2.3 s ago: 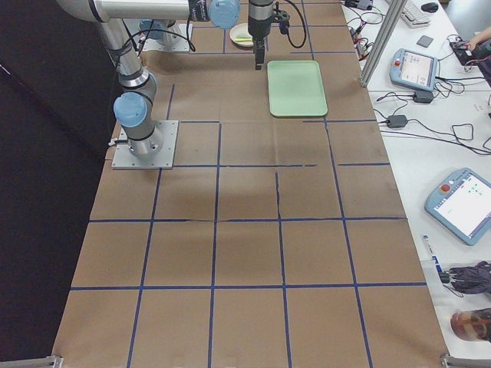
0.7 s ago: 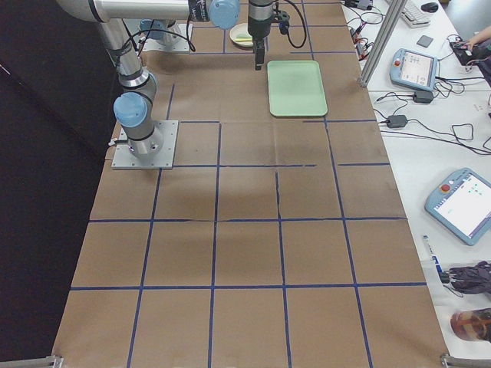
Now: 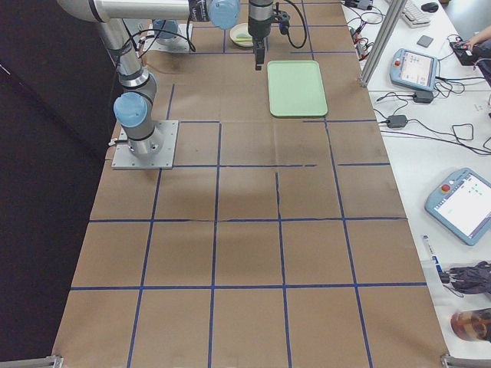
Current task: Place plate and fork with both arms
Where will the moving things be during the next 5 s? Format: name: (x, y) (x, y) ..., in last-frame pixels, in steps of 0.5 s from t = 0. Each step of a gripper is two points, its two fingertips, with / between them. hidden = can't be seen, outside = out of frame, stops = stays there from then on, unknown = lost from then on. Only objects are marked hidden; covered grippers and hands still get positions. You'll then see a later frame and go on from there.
white round plate: (248, 35) (248, 35) (248, 35) (248, 35) (248, 35) (253, 38) (263, 42) (275, 51) (285, 66) (292, 75) (298, 84)
yellow plastic fork: (249, 39) (249, 39) (249, 39) (249, 39) (249, 39) (255, 42) (264, 47) (277, 56) (288, 72) (294, 81) (299, 90)
pale green spoon: (249, 35) (249, 35) (249, 35) (249, 35) (249, 35) (255, 38) (264, 43) (277, 52) (287, 67) (293, 77) (298, 85)
robot's left gripper: outside/(260, 7) (256, 7)/(255, 14) (253, 16)/(252, 22) (253, 23)/(253, 26) (253, 25)/(252, 27) (254, 26)/(254, 26) (261, 29)/(261, 30) (273, 38)/(273, 38) (283, 53)/(283, 53) (291, 66)/(291, 66) (295, 71)/(296, 71)

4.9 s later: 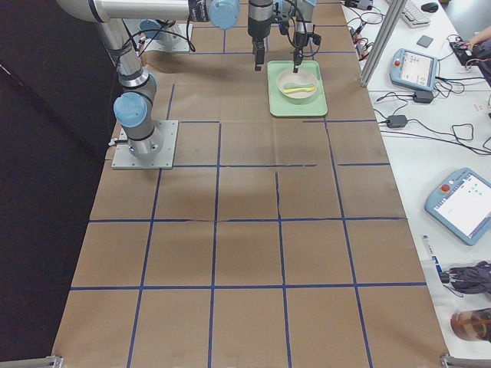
robot's left gripper: (295, 71)/(295, 71) (295, 69)/(296, 71) (290, 51)/(293, 57) (281, 19)/(283, 27) outside/(261, 4) outside/(246, 9) stops
robot's right gripper: (256, 55)/(258, 70) (256, 55)/(258, 70) (255, 55)/(258, 70) (255, 55)/(258, 70) (256, 55)/(259, 70) (270, 55)/(273, 70) (294, 51)/(299, 64) (304, 57)/(309, 69) (303, 69)/(306, 77) (300, 78)/(302, 83) (297, 84)/(299, 90)

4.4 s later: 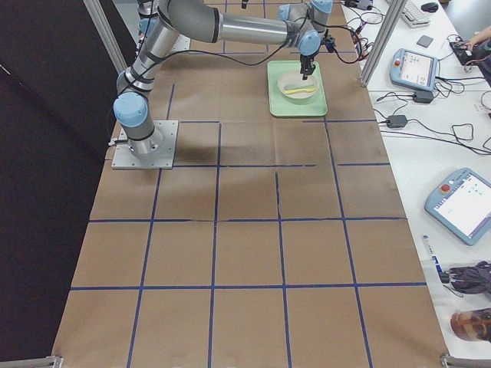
robot's right gripper: (301, 75)/(303, 81) (298, 83)/(300, 88) (297, 86)/(299, 92) (296, 88)/(298, 94) (295, 88)/(297, 94) (295, 90)/(297, 95) (297, 91)/(298, 94) (299, 88)/(299, 89) (300, 79)/(300, 80) (303, 89)/(303, 90) (297, 104)/(298, 105)

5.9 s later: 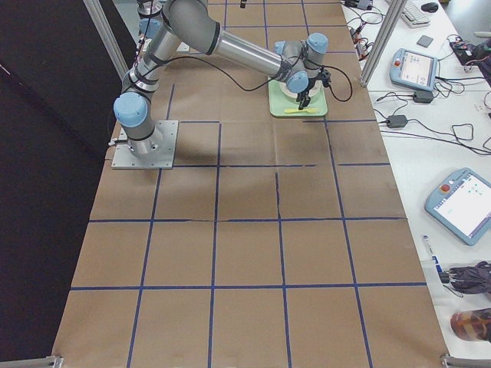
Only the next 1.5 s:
robot's right gripper: (298, 101)/(300, 108) (296, 81)/(300, 95) (284, 68)/(288, 82) (264, 60)/(267, 75)

